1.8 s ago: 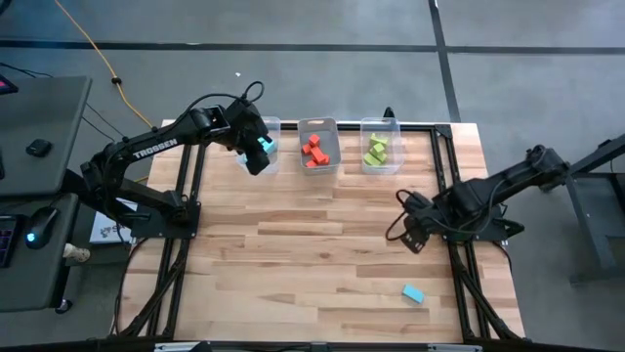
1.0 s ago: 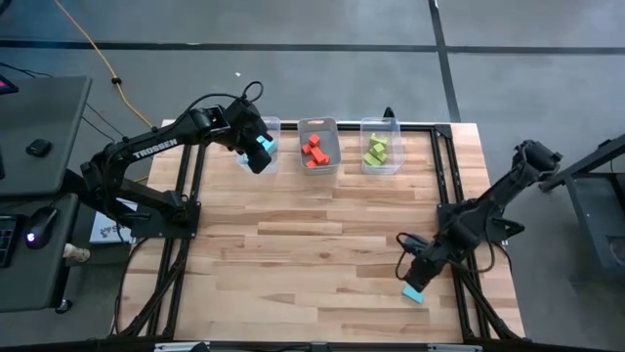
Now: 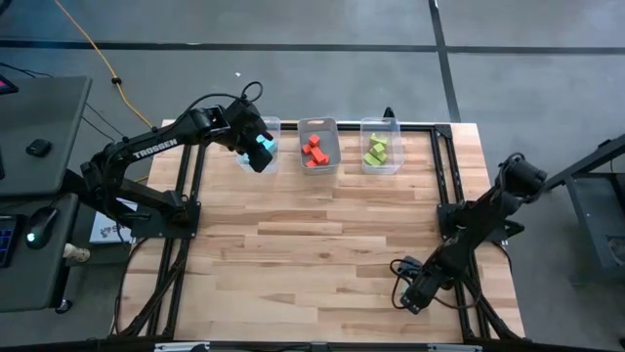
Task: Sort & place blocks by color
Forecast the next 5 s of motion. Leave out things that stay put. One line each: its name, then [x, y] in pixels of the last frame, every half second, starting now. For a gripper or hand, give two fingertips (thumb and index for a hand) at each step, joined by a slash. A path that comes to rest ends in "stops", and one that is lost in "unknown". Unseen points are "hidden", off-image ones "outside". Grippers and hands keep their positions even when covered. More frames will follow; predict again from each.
light blue block: hidden [413, 293] [409, 289] [389, 275] [354, 238] [333, 194] [331, 170] [328, 164] [326, 164] [323, 164] [319, 163]
robot's left gripper: [263, 149]/[267, 153] [264, 150]/[267, 155] [264, 150]/[267, 155] [264, 151]/[268, 155] [267, 159]/[271, 161] [277, 162]/[280, 164] [294, 156]/[298, 156] [310, 158]/[313, 159] [319, 166]/[322, 167] stops
robot's right gripper: [413, 301]/[421, 290] [415, 301]/[423, 290] [417, 297]/[421, 292] [390, 287]/[394, 283] [352, 251]/[357, 247] [332, 204]/[337, 200] [333, 177]/[337, 171] [333, 173]/[336, 167] [333, 176]/[336, 170] [329, 177]/[332, 170] [325, 176]/[327, 170]

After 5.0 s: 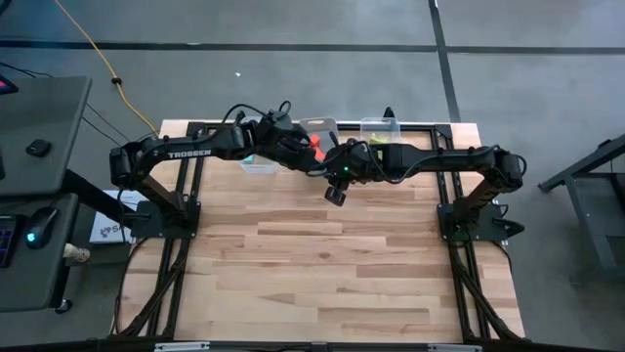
light blue block: [319, 163] [319, 163] [317, 162] [308, 154] hidden hidden [252, 131] stops
robot's left gripper: [321, 167]/[324, 168] [322, 167]/[322, 167] [322, 169]/[322, 169] [311, 157]/[311, 157] [284, 129]/[284, 129] [255, 117]/[256, 117] [253, 130]/[253, 130] [250, 130]/[250, 130] [251, 129]/[252, 130] [250, 129]/[254, 131] [249, 115]/[253, 117]
robot's right gripper: [325, 176]/[327, 170] [325, 175]/[328, 168] [323, 178]/[327, 168] [328, 168]/[335, 155] [335, 159]/[341, 145] [340, 142]/[349, 130] [344, 131]/[355, 122] stops

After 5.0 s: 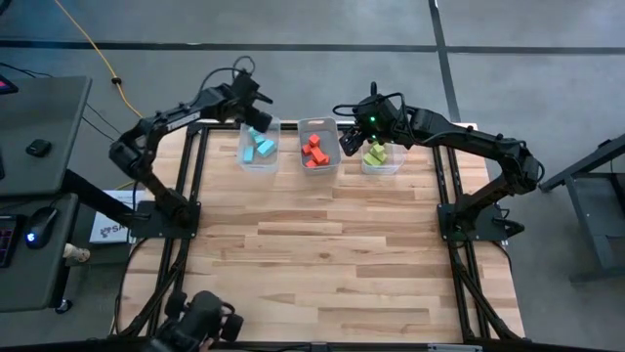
robot's left gripper: [249, 115]/[253, 117] [257, 106]/[260, 108] [287, 144]/[289, 147] [260, 178]/[260, 181] [239, 191]/[238, 194] [240, 196]/[239, 199] stops
robot's right gripper: [343, 131]/[354, 123] [341, 138]/[350, 128] [341, 139]/[350, 128] [336, 133]/[345, 122] [330, 115]/[341, 105] [340, 101]/[352, 92] [400, 95]/[412, 84] [417, 122]/[427, 113] [411, 150]/[419, 142] [404, 170]/[410, 162] [396, 182]/[401, 173]

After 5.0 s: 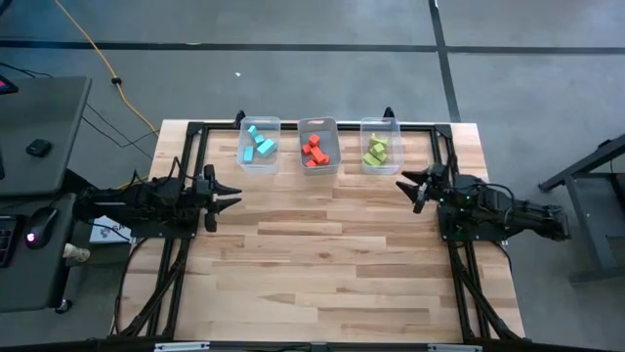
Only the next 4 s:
human hand: outside outside outside outside outside outside [11, 239]/[30, 223] [22, 232]/[35, 219] [22, 233]/[36, 220]

